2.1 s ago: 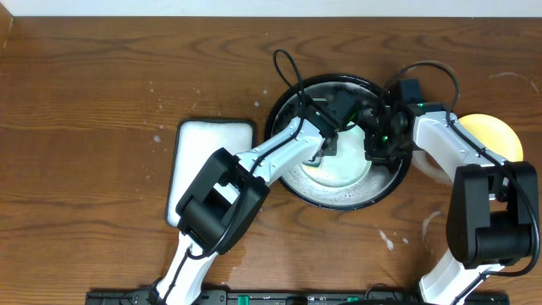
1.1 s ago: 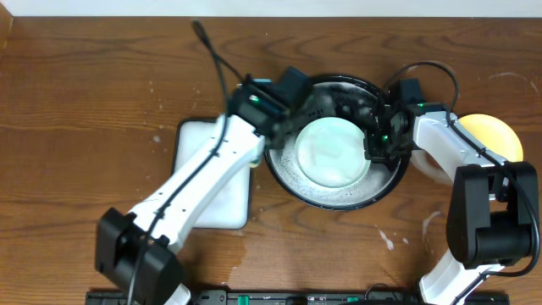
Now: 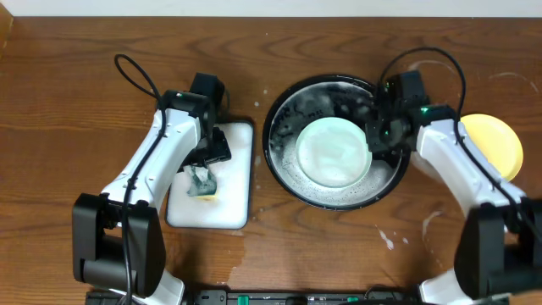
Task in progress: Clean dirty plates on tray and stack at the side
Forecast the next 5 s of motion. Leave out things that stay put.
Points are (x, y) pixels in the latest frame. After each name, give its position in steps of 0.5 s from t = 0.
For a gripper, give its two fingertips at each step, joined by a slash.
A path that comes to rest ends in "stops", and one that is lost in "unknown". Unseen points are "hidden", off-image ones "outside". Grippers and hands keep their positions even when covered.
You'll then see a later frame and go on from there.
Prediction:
pale green plate: (334, 152) (339, 147) (344, 142) (350, 136) (353, 124) (357, 124) (359, 124) (359, 124) (357, 125) stops
robot's right gripper: (372, 140)/(380, 140) (367, 147)/(367, 147) (378, 130)/(378, 130) (383, 121)/(383, 121) (376, 113)/(376, 113) stops

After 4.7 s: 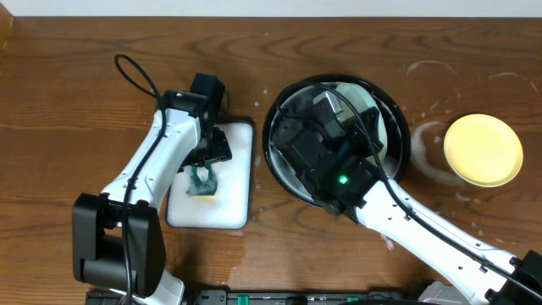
pale green plate: (357, 125) (353, 125) (353, 125) (352, 125) (353, 124) (355, 122) (362, 121) (473, 115) (480, 142) stops
robot's right gripper: (375, 111)/(375, 111) (375, 111)/(375, 111) (376, 112)/(376, 112) (376, 113)/(376, 113) (371, 111)/(371, 111) (376, 103)/(376, 103) (402, 113)/(402, 113) (516, 140)/(516, 140) (511, 147)/(520, 161) (460, 96)/(485, 104) (372, 132)/(408, 124)

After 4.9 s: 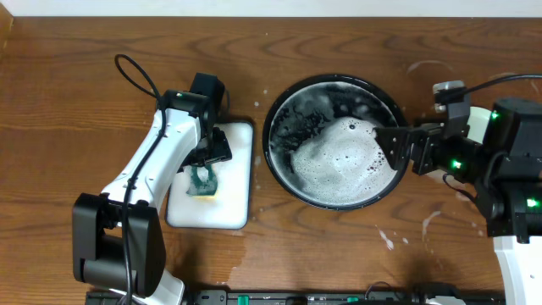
robot's left gripper: (184, 167)/(216, 158) (184, 167)/(216, 158) (183, 167)/(216, 158) (183, 167)/(216, 158) (183, 167)/(216, 158) (184, 167)/(216, 158) (183, 167)/(216, 158) (161, 113)/(197, 97) (127, 165)/(157, 148) (139, 176)/(167, 163) (144, 181)/(171, 168)
robot's right gripper: (375, 131)/(412, 123) (371, 147)/(410, 130) (372, 180)/(415, 152) (370, 190)/(415, 164) (363, 191)/(406, 168) stops

